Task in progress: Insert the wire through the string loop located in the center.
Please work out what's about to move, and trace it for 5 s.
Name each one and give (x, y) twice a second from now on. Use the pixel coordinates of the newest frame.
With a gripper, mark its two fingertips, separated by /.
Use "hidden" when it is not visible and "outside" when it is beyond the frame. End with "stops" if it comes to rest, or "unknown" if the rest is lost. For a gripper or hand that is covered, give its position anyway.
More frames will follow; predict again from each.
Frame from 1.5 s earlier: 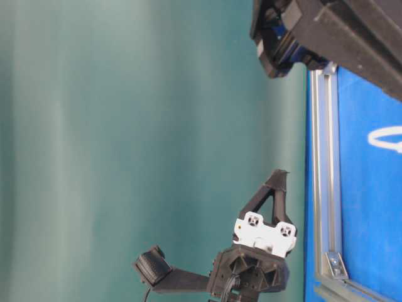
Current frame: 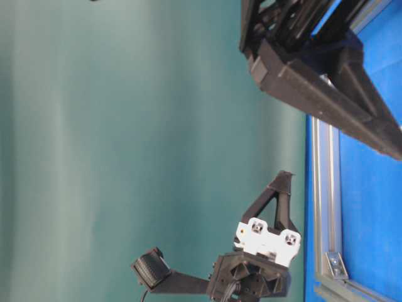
left gripper: (286, 172)/(290, 173) (287, 173)/(291, 174) (289, 174)/(292, 175) (290, 175)/(293, 176) (291, 176)/(294, 177) (292, 177)/(295, 178) stops

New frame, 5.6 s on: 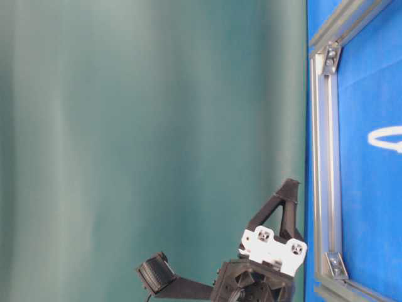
black USB wire: hidden hidden hidden (383, 87) (383, 87) (383, 87) (383, 87) (385, 90) (391, 107) (386, 132) (387, 136)
right gripper: outside outside outside (366, 40)/(374, 34) (366, 40)/(374, 34) (366, 40)/(374, 34) (366, 40)/(373, 34) (369, 46)/(377, 41) (382, 80)/(389, 75) (380, 126)/(387, 121) (381, 129)/(389, 123)

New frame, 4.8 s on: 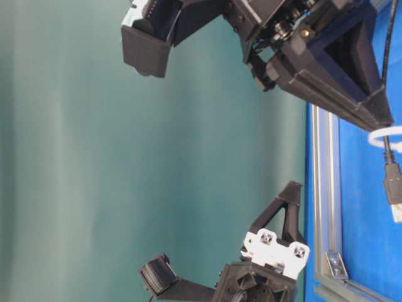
left gripper: (295, 182)/(299, 184) (300, 179)/(305, 181) (331, 187)/(337, 189) (344, 190)/(352, 193) (346, 190)/(361, 195) (343, 189)/(370, 198) (390, 189)/(401, 204) (391, 188)/(401, 203) (391, 185)/(401, 199) (391, 177)/(401, 184) (396, 173)/(401, 176)

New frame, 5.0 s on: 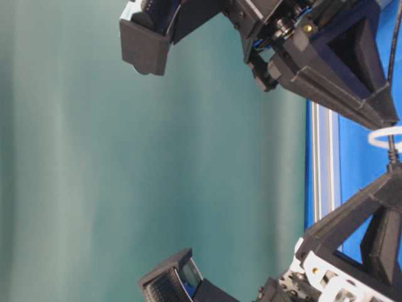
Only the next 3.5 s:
black USB wire: (391, 135) (393, 135) (394, 136) (389, 178) (388, 234) (393, 258) hidden hidden
left gripper: (396, 172)/(401, 176) (396, 172)/(401, 176) (396, 173)/(401, 176) (389, 241)/(395, 244) outside outside outside outside
right gripper: (384, 130)/(394, 122) (368, 135)/(400, 118) (361, 137)/(401, 117) (361, 138)/(401, 118) (362, 139)/(401, 119) (362, 138)/(401, 118) (363, 138)/(401, 117) (366, 135)/(401, 113)

